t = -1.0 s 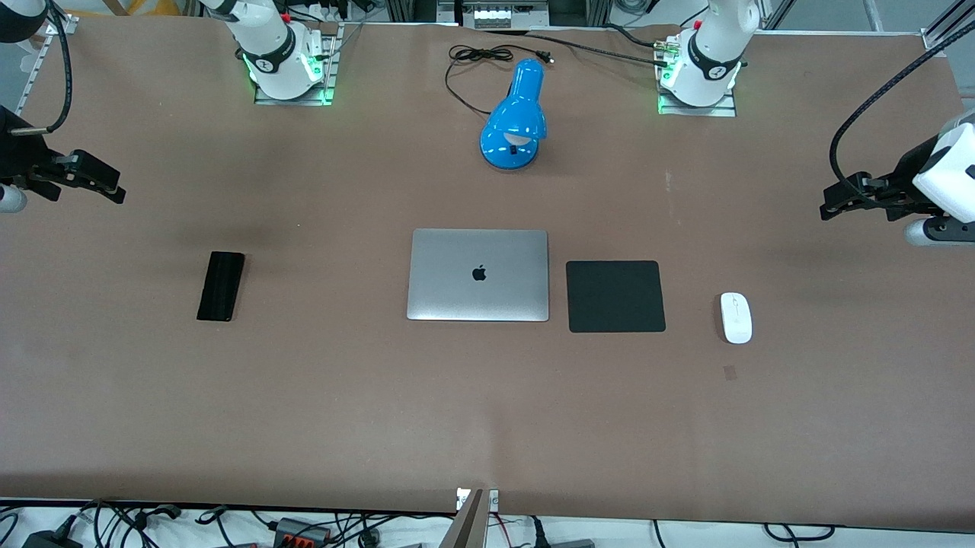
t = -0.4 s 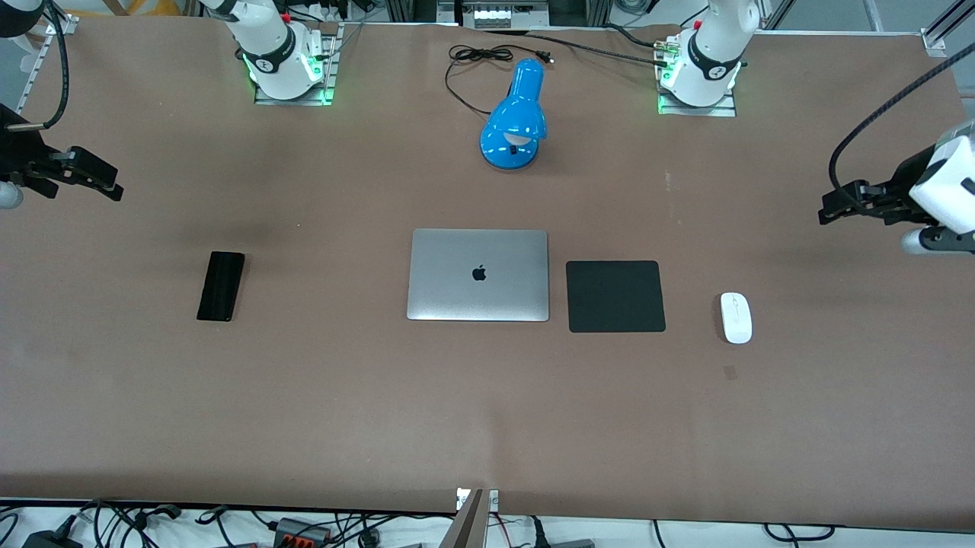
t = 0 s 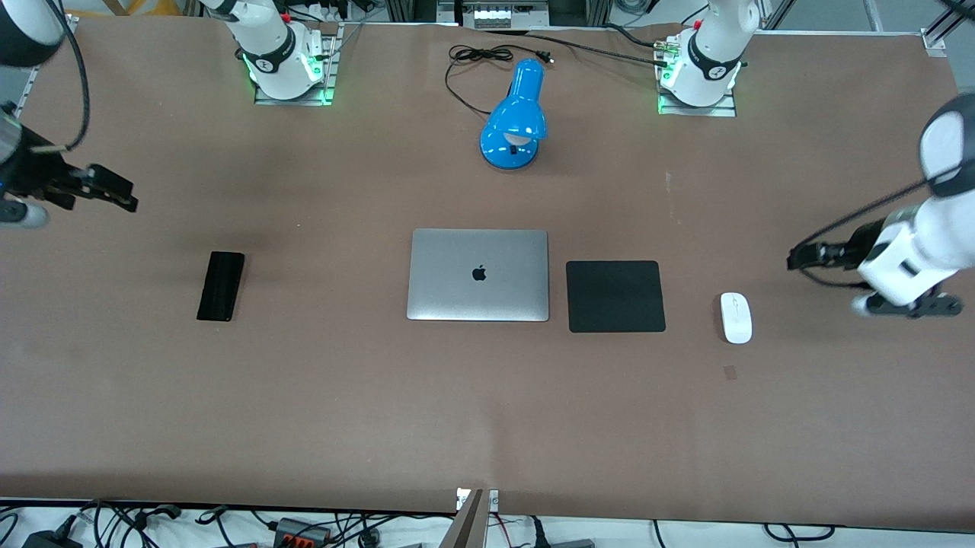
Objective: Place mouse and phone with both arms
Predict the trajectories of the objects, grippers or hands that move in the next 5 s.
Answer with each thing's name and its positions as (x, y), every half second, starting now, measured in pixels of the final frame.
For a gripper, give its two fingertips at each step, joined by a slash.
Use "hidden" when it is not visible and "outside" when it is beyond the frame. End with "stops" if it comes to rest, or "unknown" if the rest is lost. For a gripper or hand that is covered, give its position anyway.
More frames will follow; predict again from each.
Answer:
black phone: (221, 286) (221, 286) (221, 286) (221, 286) (221, 286) (221, 286) (224, 292) (301, 287) (351, 284) (363, 283) (367, 283)
white computer mouse: (736, 317) (736, 317) (736, 317) (736, 317) (736, 317) (736, 317) (728, 312) (669, 300) (633, 295) (625, 298) (623, 298)
robot's left gripper: (790, 264)/(841, 265) (759, 303)/(804, 303) (727, 318)/(767, 320) (724, 314)/(764, 316) (716, 315)/(755, 317) (720, 316)/(745, 318) (712, 312)/(738, 315) (647, 289)/(673, 294) (611, 290)/(636, 297) (607, 294)/(632, 299) (638, 300)/(680, 306)
robot's right gripper: (76, 205)/(133, 207) (137, 259)/(186, 261) (178, 279)/(219, 281) (198, 282)/(235, 285) (204, 281)/(240, 284) (207, 282)/(237, 285) (207, 287)/(238, 288) (284, 288)/(318, 287) (339, 279)/(371, 278) (349, 280)/(380, 279) (344, 284)/(383, 284)

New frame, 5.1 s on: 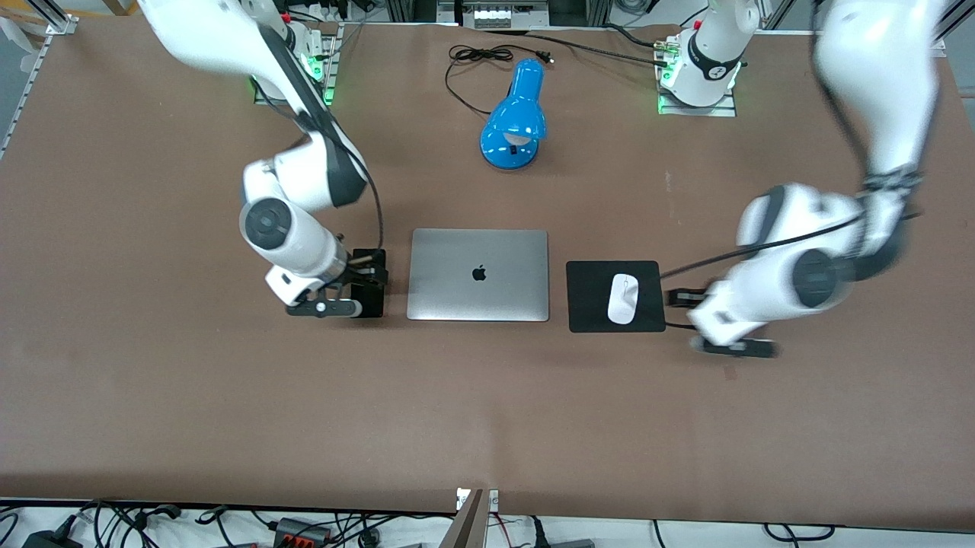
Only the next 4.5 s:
robot's left gripper: (675, 302)/(721, 306) (828, 271)/(885, 265) (813, 224)/(873, 220) (810, 221)/(867, 216) (809, 217)/(868, 211) (817, 216)/(877, 211) stops
robot's right gripper: (335, 284)/(376, 284) (237, 269)/(287, 273) (120, 279)/(172, 283) (51, 264)/(112, 265) (66, 242)/(124, 243) (67, 215)/(126, 214) (70, 211)/(129, 210) stops

